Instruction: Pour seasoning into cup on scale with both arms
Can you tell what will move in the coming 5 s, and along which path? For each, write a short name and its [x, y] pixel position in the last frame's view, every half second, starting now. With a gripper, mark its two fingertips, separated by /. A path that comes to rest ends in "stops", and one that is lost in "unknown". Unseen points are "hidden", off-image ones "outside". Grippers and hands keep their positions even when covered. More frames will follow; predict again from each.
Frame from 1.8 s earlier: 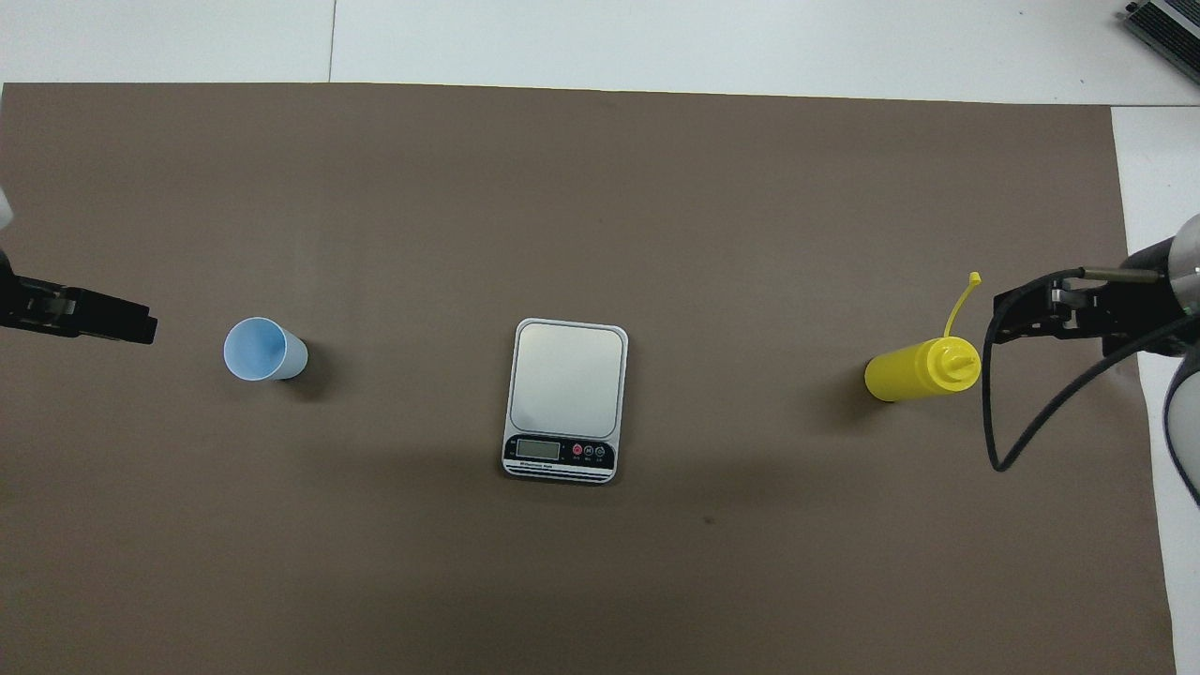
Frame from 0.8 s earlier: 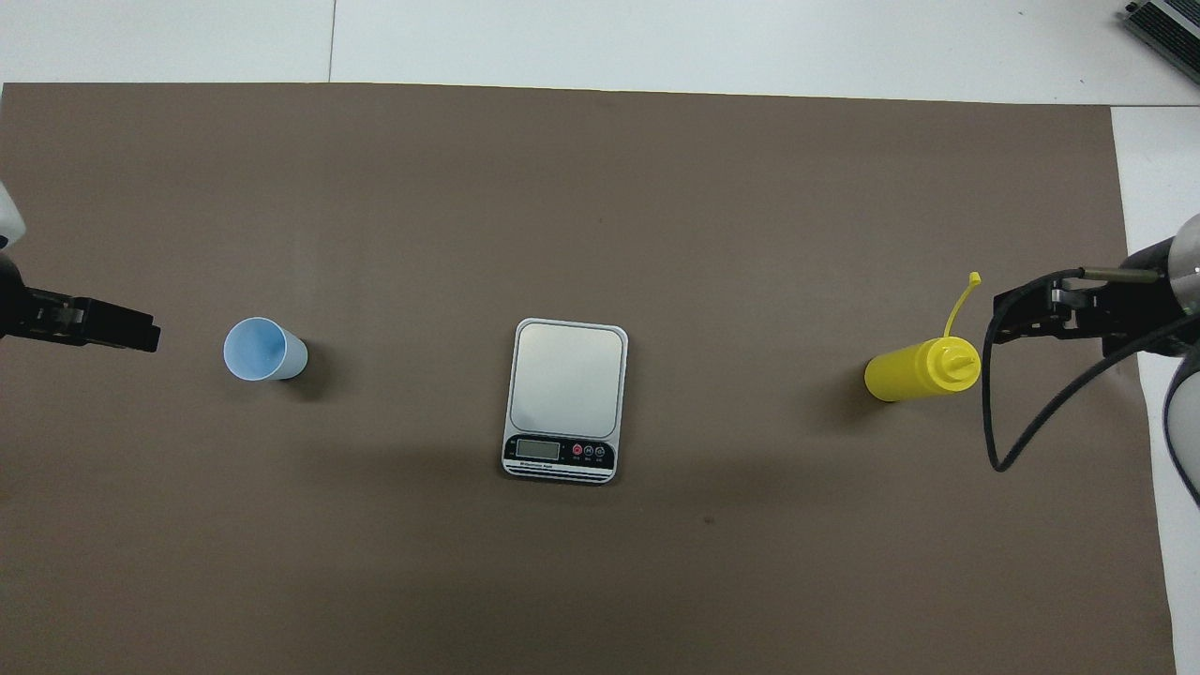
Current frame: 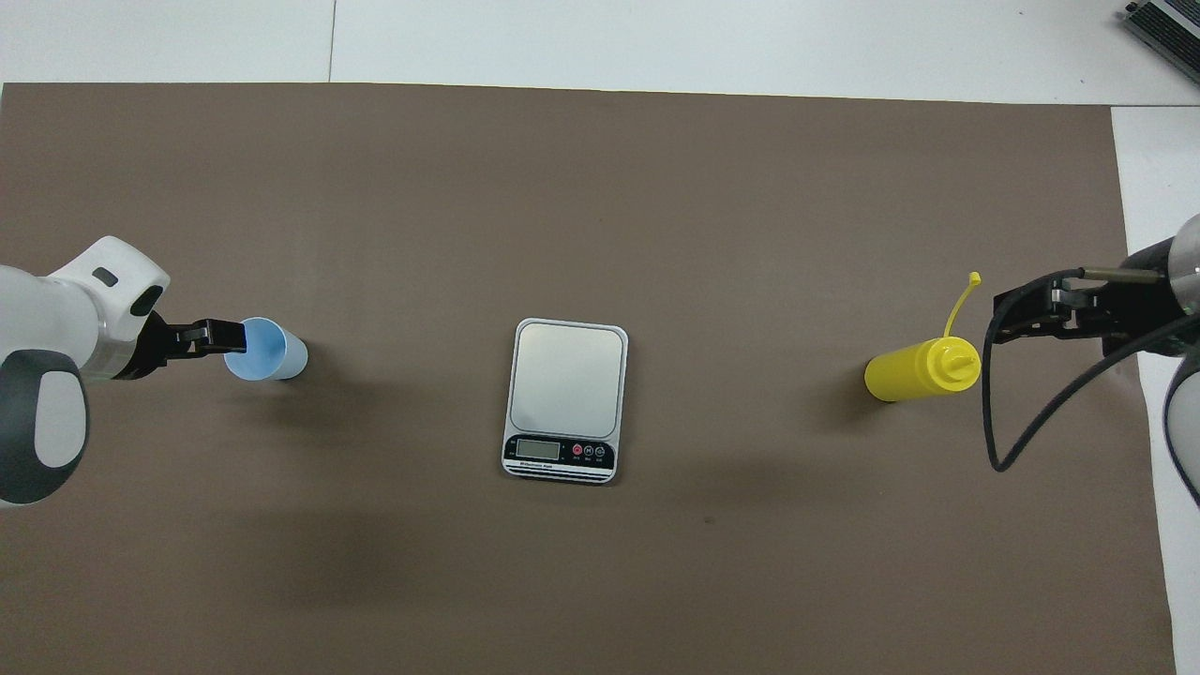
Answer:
blue plastic cup: [264, 349] [264, 349] [264, 349] [266, 363] [323, 350] [422, 345] [530, 357] [564, 370] stops
robot's left gripper: [232, 341]/[157, 354] [256, 355]/[187, 372] [253, 365]/[225, 373] [215, 351]/[211, 352] [244, 341]/[241, 342] [418, 348]/[415, 349] [525, 367]/[522, 367] [541, 375]/[538, 375] [558, 370]/[515, 378] [444, 326]/[364, 339] [257, 337]/[162, 333]
robot's right gripper: [1105, 344]/[999, 331] [1105, 344]/[999, 331] [1105, 344]/[999, 331] [1105, 344]/[999, 331] [1105, 344]/[999, 331] [1105, 344]/[999, 331] [1105, 344]/[999, 331] [1105, 344]/[999, 331] [1108, 344]/[1002, 331] [1117, 352]/[1011, 338] [1100, 335]/[1013, 282]

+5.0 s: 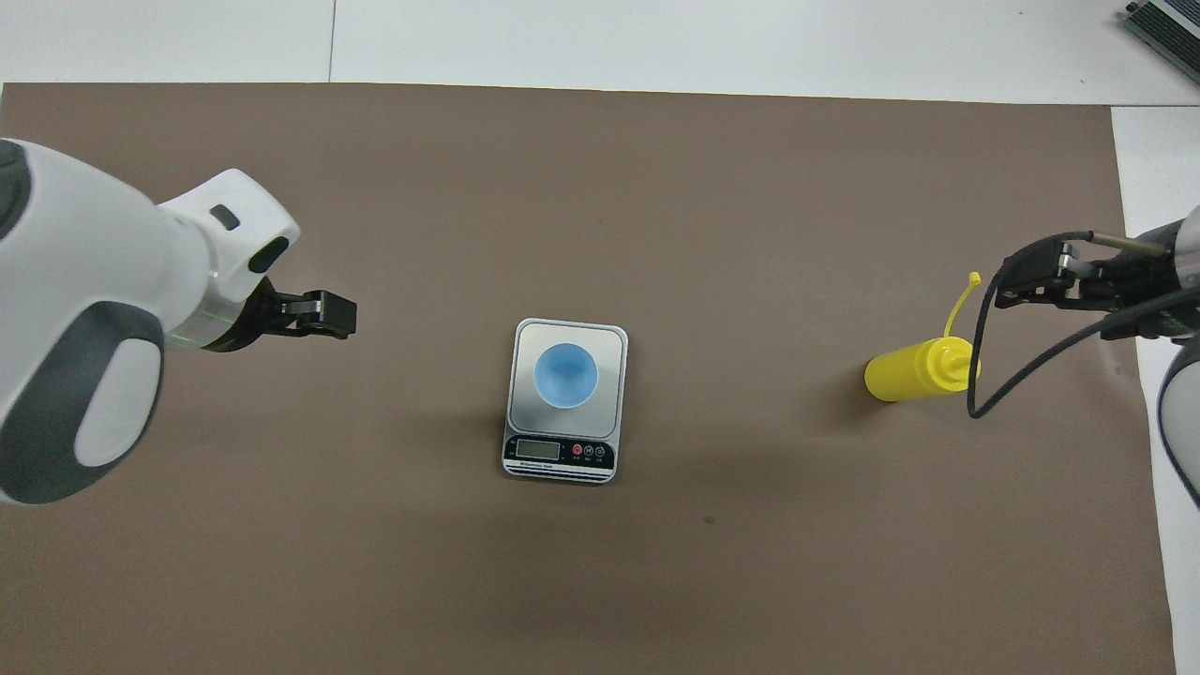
yellow squeeze bottle: [923, 369] [923, 369] [923, 369] [923, 369] [923, 369] [897, 356] [867, 341] [791, 329] [724, 316] [685, 294] [678, 288]
robot's left gripper: [270, 336]/[176, 332] [152, 333]/[41, 327] stops
robot's right gripper: [1099, 333]/[1009, 284] [1085, 365]/[1040, 283] [1060, 392]/[1032, 315] [1011, 400]/[995, 327] [961, 397]/[954, 327] [911, 384]/[909, 323] [874, 366]/[871, 321] [802, 350]/[794, 310] [750, 330]/[742, 290] [720, 291]/[706, 251] [713, 293]/[688, 258]

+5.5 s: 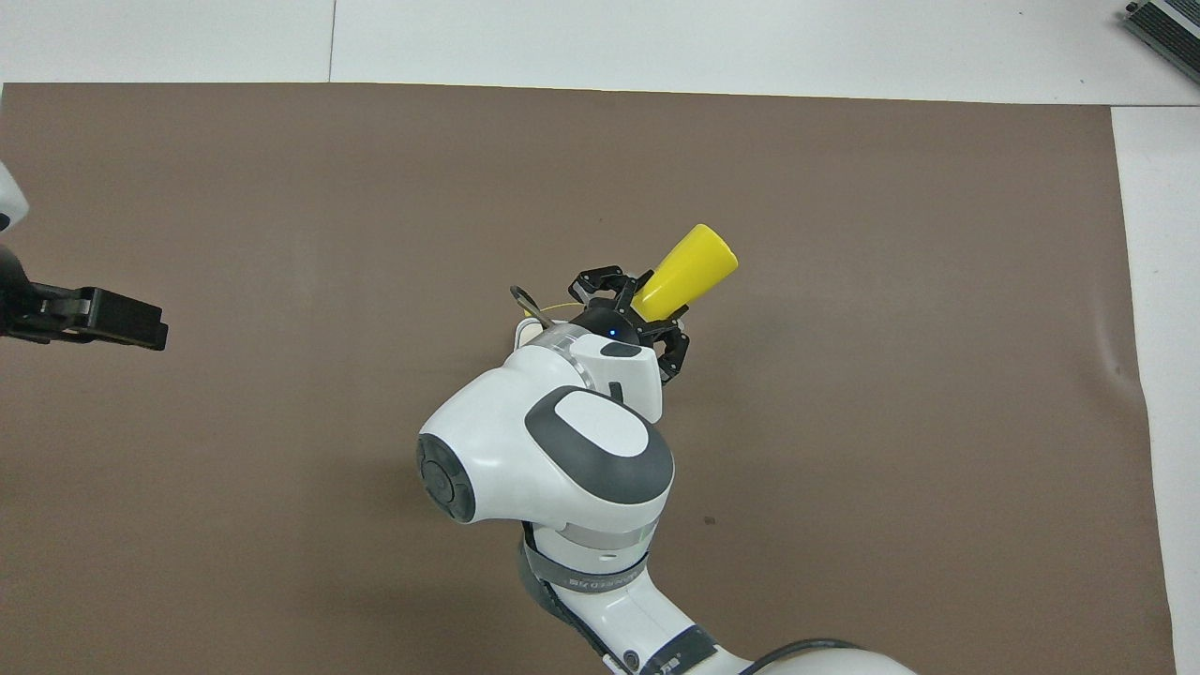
yellow squeeze bottle: [673, 283] [671, 275] [667, 271] [662, 276] [689, 282] [722, 293] [742, 334] [834, 363] [849, 377] stops
robot's left gripper: [152, 335]/[44, 330] [152, 335]/[44, 330] [152, 335]/[44, 330] [152, 336]/[44, 330] [152, 339]/[46, 327] [139, 335]/[32, 322] [134, 329]/[26, 316] stops
robot's right gripper: [682, 309]/[653, 278] [680, 288]/[650, 259] [675, 292]/[645, 262] [674, 291]/[643, 262] [681, 303]/[655, 269] [731, 327]/[711, 287] [764, 366]/[748, 325] [857, 381]/[842, 342] [848, 397]/[840, 361] [872, 416]/[855, 346] [953, 404]/[914, 340]

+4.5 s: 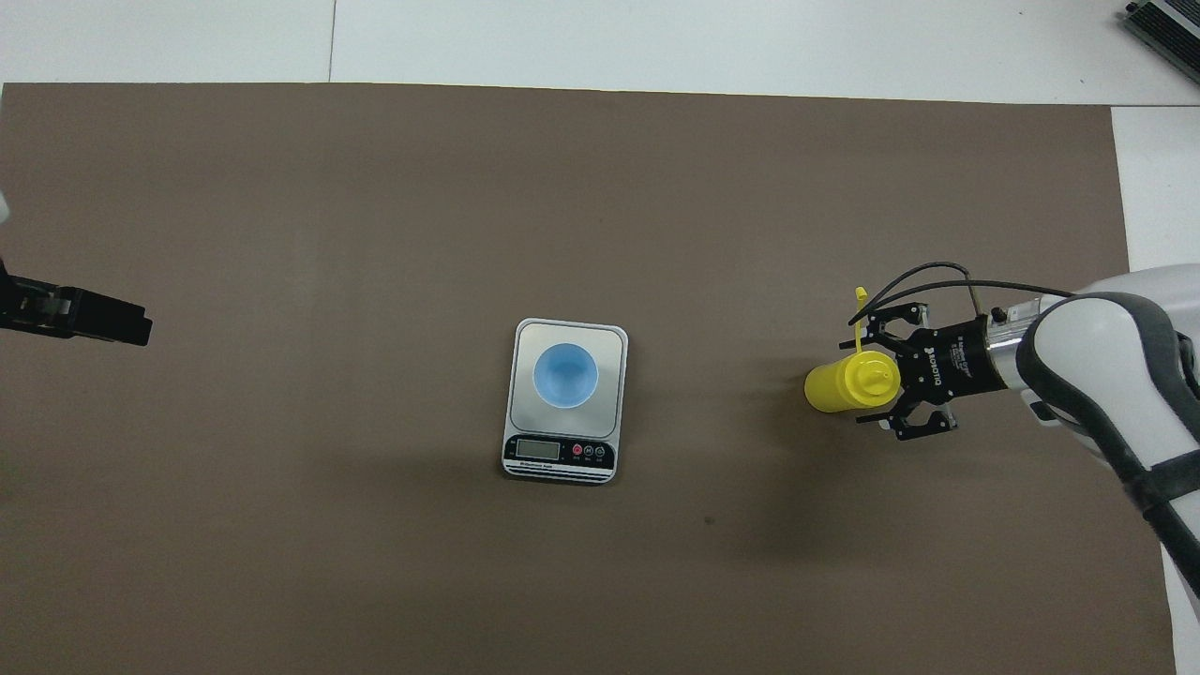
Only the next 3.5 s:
robot's right gripper: [877, 415]/[859, 346] [961, 402]/[919, 339] [1031, 357]/[949, 327] [1076, 322]/[972, 312] [1066, 331]/[962, 328] [1066, 336]/[963, 334] [1066, 338]/[963, 332] [1052, 341]/[953, 331]

